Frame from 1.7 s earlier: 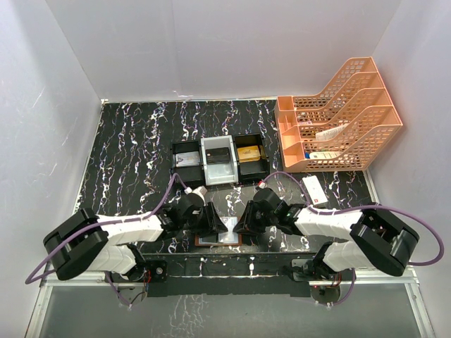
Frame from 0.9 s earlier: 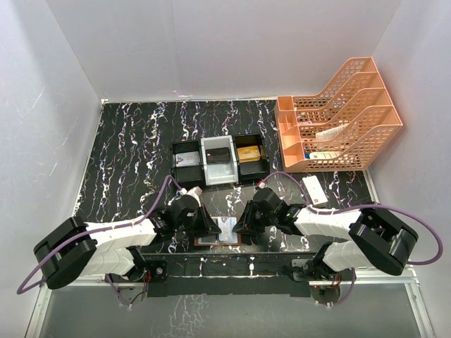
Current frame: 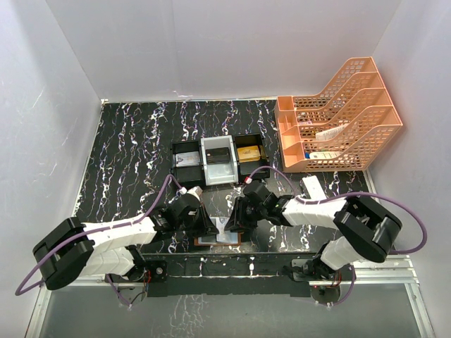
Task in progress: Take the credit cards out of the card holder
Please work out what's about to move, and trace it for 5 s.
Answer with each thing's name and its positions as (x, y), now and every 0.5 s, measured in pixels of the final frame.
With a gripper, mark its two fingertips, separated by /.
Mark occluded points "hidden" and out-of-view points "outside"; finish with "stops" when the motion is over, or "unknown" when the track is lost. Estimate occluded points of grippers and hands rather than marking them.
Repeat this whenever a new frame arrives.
silver credit card: (222, 228) (221, 228) (219, 227) (218, 227) (211, 224) (200, 209) (198, 199) (201, 195) (204, 192) (205, 190) (203, 187)
robot's left gripper: (219, 231)/(219, 231) (216, 230)/(216, 230) (216, 230)/(216, 230) (218, 230)/(220, 230) (212, 226)/(212, 226) (199, 210)/(199, 210) (194, 201)/(194, 201) (200, 197)/(200, 197) (201, 195)/(201, 195) (200, 189)/(200, 189) (198, 186)/(198, 186)
robot's right gripper: (226, 229)/(230, 230) (227, 228)/(231, 229) (223, 226)/(227, 226) (222, 227)/(226, 228) (224, 224)/(229, 225) (219, 204)/(234, 206) (219, 200)/(232, 203) (206, 192)/(214, 196) (204, 192)/(206, 194) (205, 187)/(205, 189) (202, 182)/(203, 184)

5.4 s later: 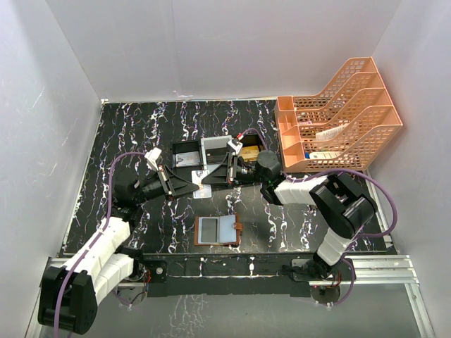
silver credit card: (202, 184) (202, 184) (202, 183) (203, 176) (213, 162) (199, 163) hidden hidden hidden hidden hidden
robot's left gripper: (198, 187)/(198, 187) (198, 186)/(198, 186) (198, 187)/(198, 187) (183, 184)/(194, 177) (152, 185)/(171, 174) (134, 186)/(153, 174) (136, 187)/(154, 176) stops
robot's right gripper: (202, 181)/(202, 181) (202, 181)/(202, 181) (202, 182)/(202, 182) (203, 176)/(203, 176) (212, 160)/(212, 160) (195, 157)/(195, 157) (184, 154)/(184, 154) (187, 148)/(187, 148) (186, 149)/(186, 149) (186, 153)/(187, 152) (184, 155)/(185, 151)

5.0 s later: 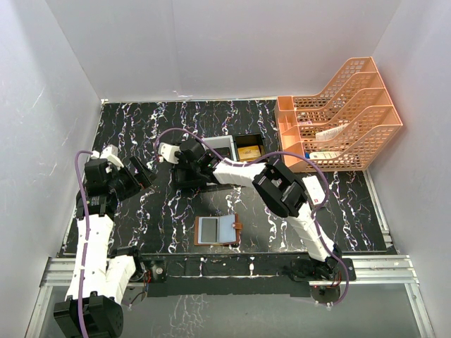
robot's left gripper: (139, 186)/(157, 176) (139, 185)/(157, 175) (140, 185)/(158, 176) (140, 186)/(158, 176) (141, 185)/(159, 176) (165, 191)/(182, 185) (182, 206)/(196, 201) (189, 215)/(201, 211) (201, 223)/(206, 222) (205, 228)/(208, 227) (200, 229)/(204, 228)
robot's right gripper: (184, 156)/(185, 151) (184, 158)/(186, 150) (183, 161)/(186, 150) (185, 153)/(192, 141) (211, 159)/(234, 151) (209, 196)/(225, 195) (207, 214)/(214, 216) (213, 226)/(219, 228) (212, 227)/(217, 228) stops

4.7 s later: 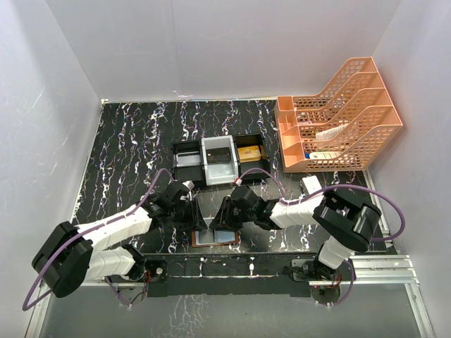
robot's right gripper: (211, 227)/(215, 228) (211, 227)/(215, 228) (213, 228)/(213, 228) (217, 224)/(217, 224) (220, 223)/(220, 223) (220, 223)/(220, 223) (215, 223)/(217, 224) stops

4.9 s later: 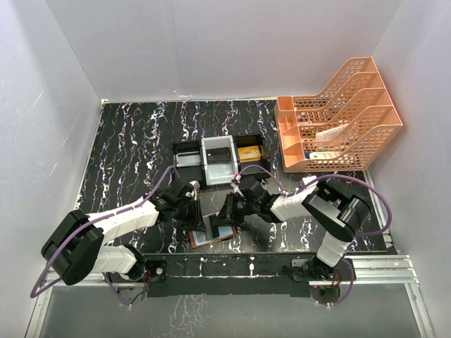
black credit card: (212, 227) (214, 225) (215, 223) (217, 217) (220, 199) (227, 173) (231, 154) (225, 153) (219, 150) hidden hidden
robot's left gripper: (205, 229)/(206, 229) (205, 228)/(206, 228) (204, 229)/(206, 229) (195, 223)/(206, 222) (176, 205)/(198, 203) (154, 192)/(176, 186) (144, 188)/(167, 182) stops
robot's right gripper: (213, 224)/(213, 224) (213, 223)/(215, 224) (216, 224)/(216, 224) (218, 215)/(218, 215) (219, 200)/(219, 200) (231, 170)/(231, 170) (232, 152)/(232, 152) (227, 152)/(227, 152) (220, 145)/(220, 145) (219, 147)/(219, 147) (216, 146)/(216, 146)

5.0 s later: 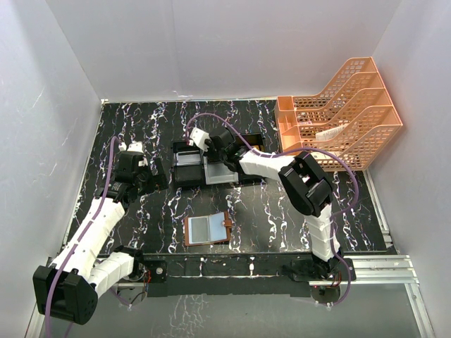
robot's right gripper: (217, 146)/(217, 146) (217, 146)/(217, 146) (217, 150)/(217, 148) (215, 154)/(216, 151) (212, 151)/(216, 144) (206, 157)/(222, 152) (196, 208)/(208, 207) (196, 222)/(210, 220) (193, 225)/(206, 223) (196, 225)/(204, 223) (200, 222)/(200, 222)

